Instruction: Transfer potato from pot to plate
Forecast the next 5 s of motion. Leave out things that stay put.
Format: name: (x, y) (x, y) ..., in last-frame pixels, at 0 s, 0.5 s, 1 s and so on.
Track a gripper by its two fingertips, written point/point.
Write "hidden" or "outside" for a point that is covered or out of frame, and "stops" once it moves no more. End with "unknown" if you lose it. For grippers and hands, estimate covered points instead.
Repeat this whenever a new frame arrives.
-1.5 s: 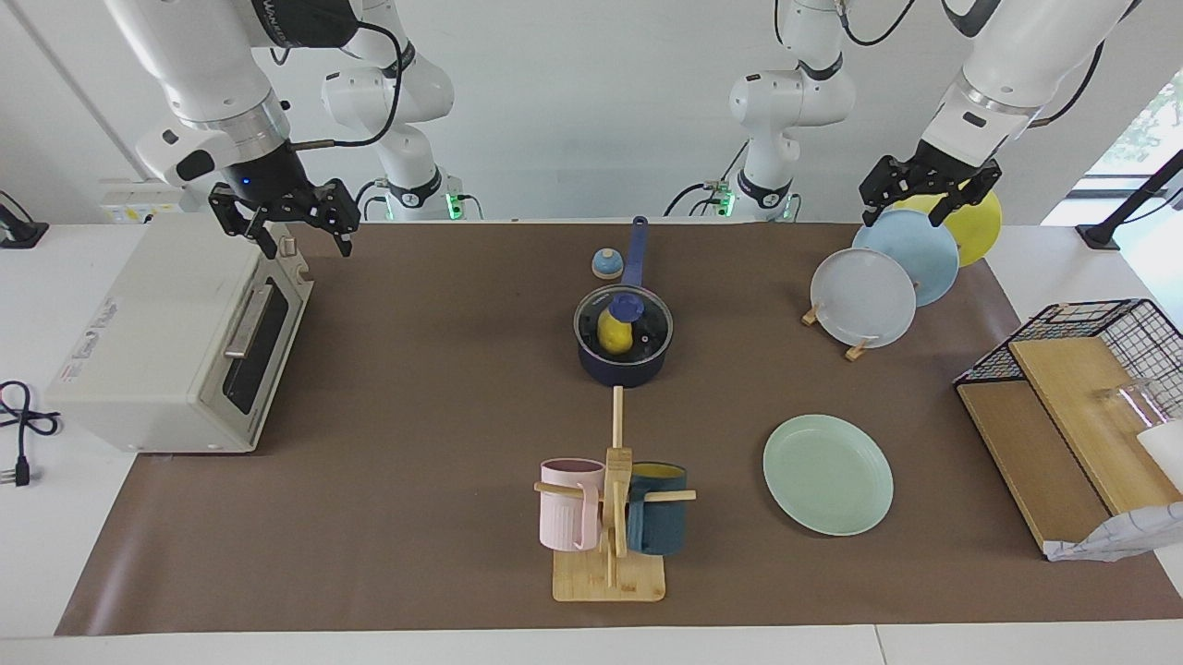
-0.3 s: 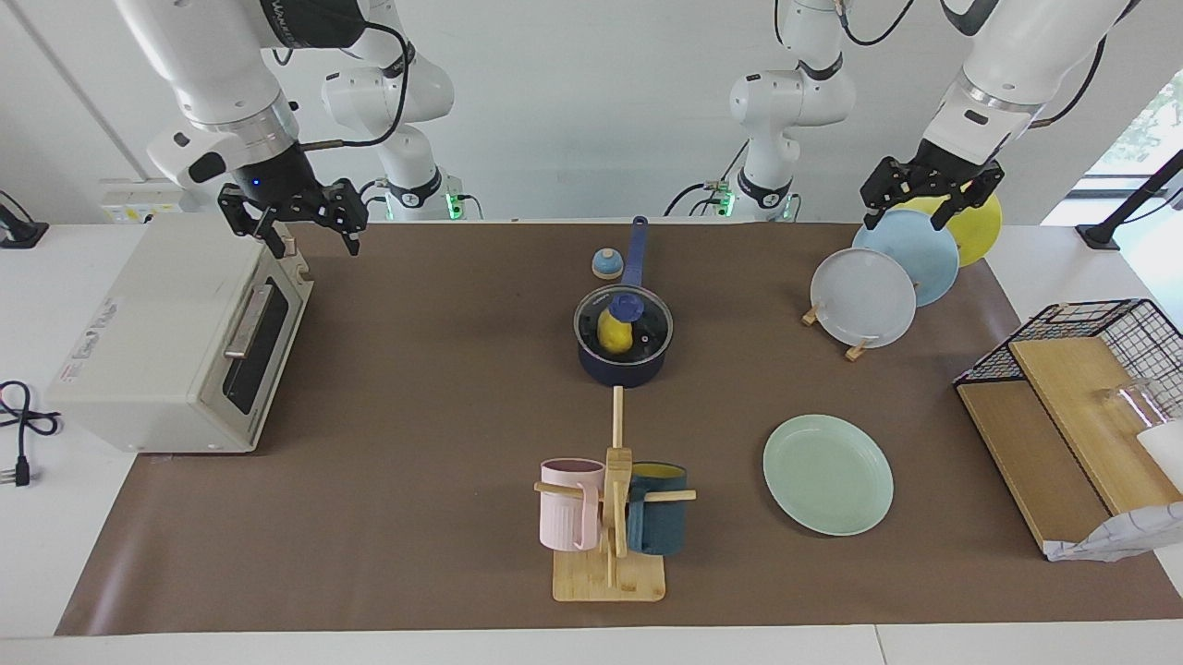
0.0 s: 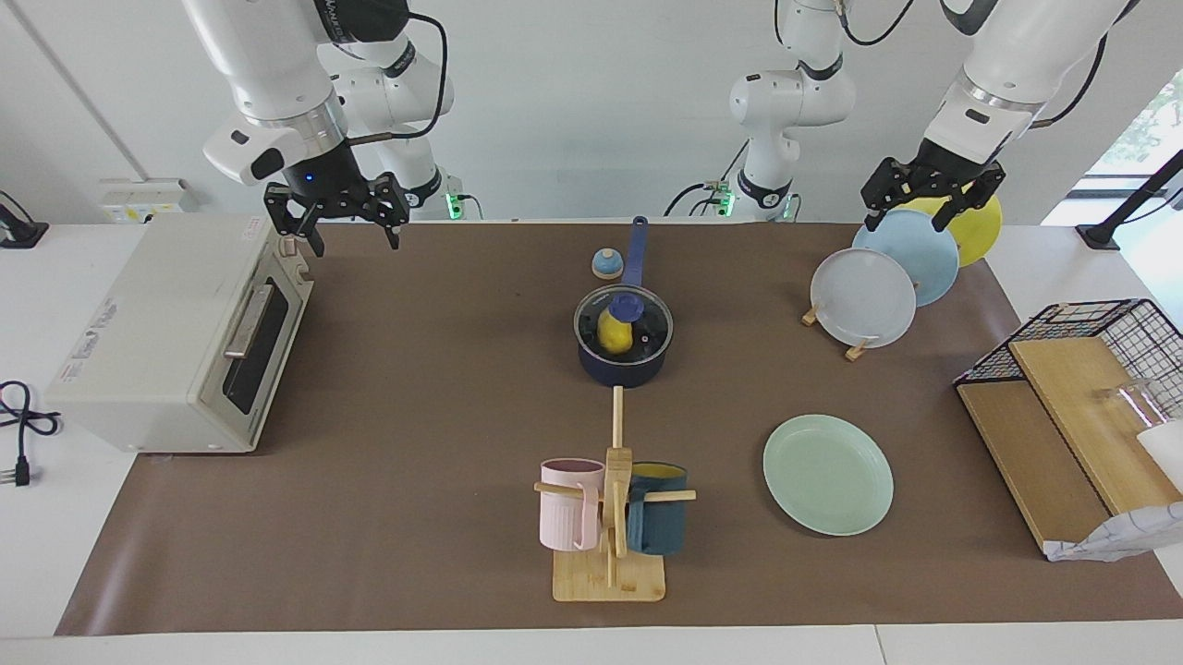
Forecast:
robot's left gripper: (875, 226)/(937, 226) (876, 249)/(940, 249) (869, 251)/(933, 252) (858, 245)/(921, 246) (844, 235)/(907, 237) (835, 235)/(896, 234) (837, 237)/(897, 234) (821, 235)/(880, 233) stops
robot's right gripper: (325, 252)/(393, 246) (425, 243)/(490, 239) (536, 248)/(597, 247) (582, 272)/(640, 268) (604, 295)/(659, 289) (604, 324)/(656, 319) (600, 322)/(651, 318) (604, 316)/(653, 310) (606, 316)/(646, 312) (608, 318)/(642, 314) (596, 303)/(632, 298)

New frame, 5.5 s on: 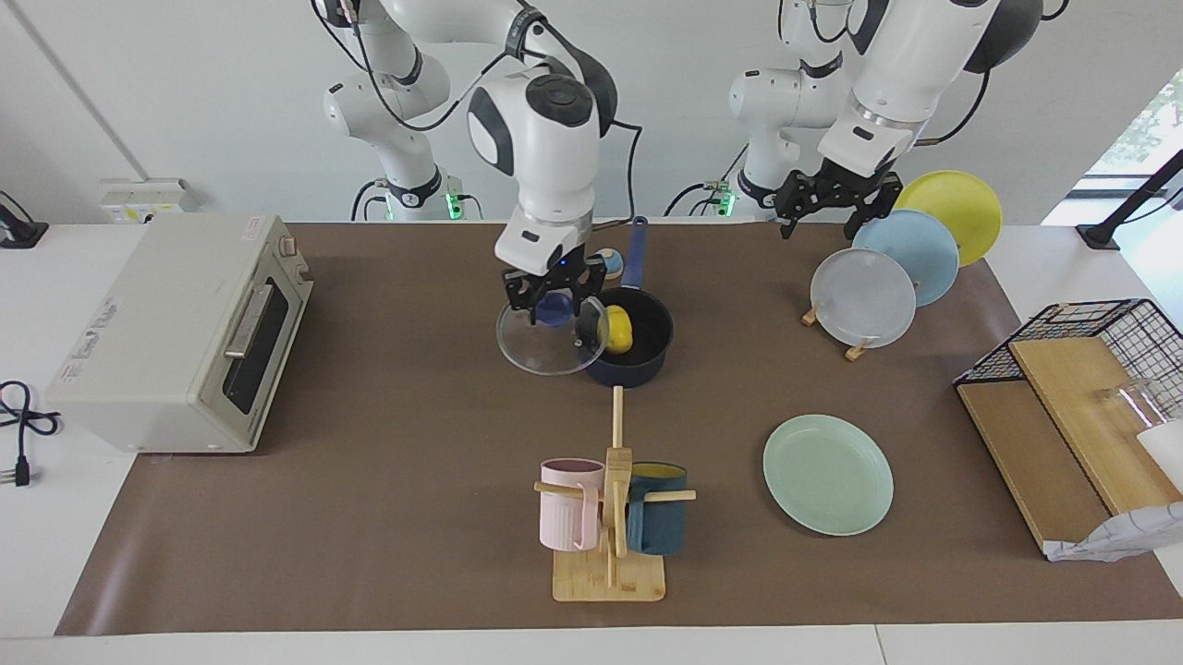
glass lid with blue knob: (553, 332) (407, 384) (403, 387) stops
yellow potato: (616, 331) (616, 331) (616, 331) (616, 331) (617, 332) (620, 331) (626, 328) (699, 328) (839, 381) (839, 451) (835, 470)
robot's left gripper: (753, 242)/(810, 241) (639, 285)/(690, 280) (608, 316)/(655, 307) (595, 329)/(640, 317) (595, 336)/(639, 323) (600, 337)/(633, 327) (603, 337)/(630, 330) (689, 319)/(721, 310) (842, 386)/(874, 379) (831, 464)/(862, 459) (826, 472)/(857, 468)
robot's right gripper: (479, 343)/(519, 334) (383, 377)/(423, 365) (379, 384)/(416, 374) (376, 383)/(412, 373) (374, 383)/(414, 372) (349, 372)/(405, 357) (310, 314)/(375, 303) (279, 256)/(349, 250) (266, 252)/(334, 249) (249, 251)/(318, 251) (243, 252)/(312, 254)

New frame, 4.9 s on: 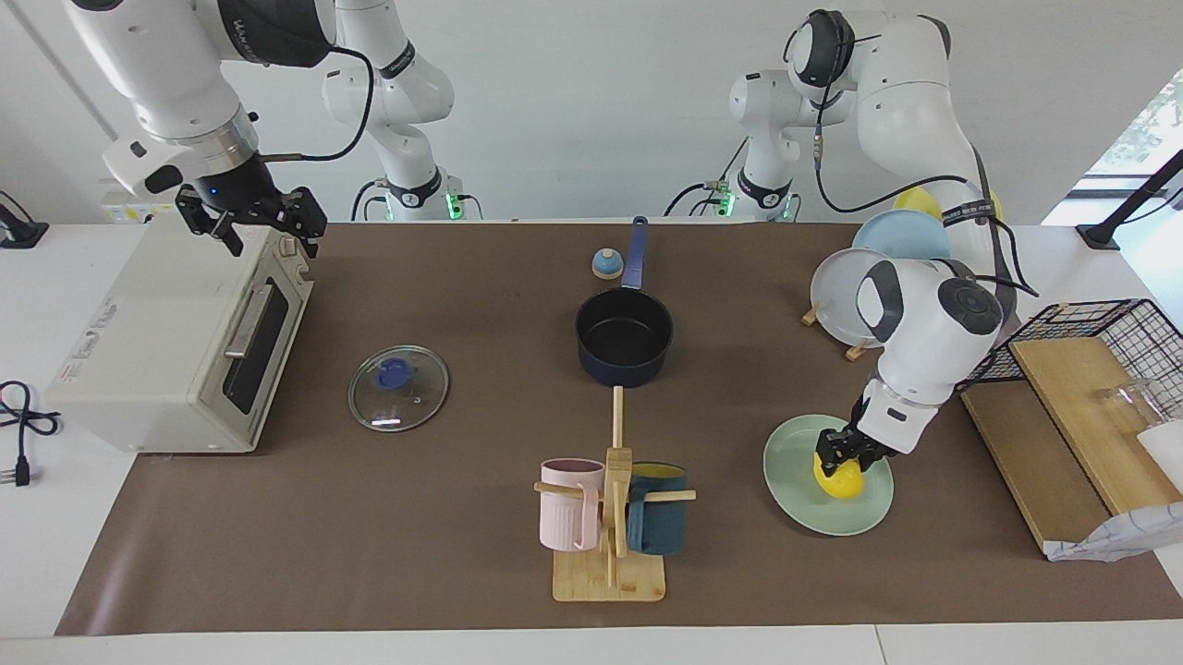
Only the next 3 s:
robot's left gripper: (829, 473)/(860, 469) (823, 464)/(861, 459) (874, 345)/(931, 338) (874, 240)/(932, 234) stops

